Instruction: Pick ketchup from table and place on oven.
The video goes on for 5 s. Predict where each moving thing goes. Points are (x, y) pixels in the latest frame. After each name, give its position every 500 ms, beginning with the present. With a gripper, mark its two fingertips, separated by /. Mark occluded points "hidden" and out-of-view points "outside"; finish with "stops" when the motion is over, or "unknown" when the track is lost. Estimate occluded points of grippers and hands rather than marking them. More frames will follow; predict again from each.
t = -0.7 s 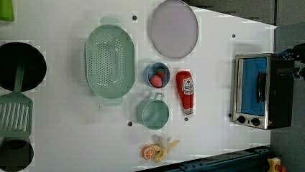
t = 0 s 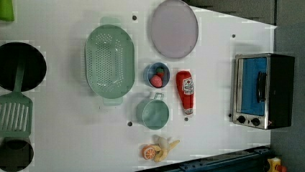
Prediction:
red plush ketchup bottle: (186, 91) (186, 91) (186, 91) (186, 91) (184, 91) (202, 86) (229, 80) (274, 65) (301, 63) (303, 75) (298, 86)
black two-finger gripper: outside (210, 104)/(207, 103) (197, 99)/(194, 98) (185, 96)/(182, 96) (180, 97)/(177, 97) (196, 93)/(194, 92) (221, 87)/(220, 86) (265, 72)/(263, 71) (294, 67)/(292, 66) (296, 75)/(297, 75) (293, 81)/(295, 83)

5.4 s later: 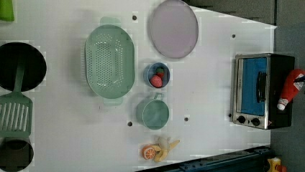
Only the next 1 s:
black two-finger gripper: (292, 77)/(295, 81) (294, 66)/(302, 82) (279, 49)/(291, 67)

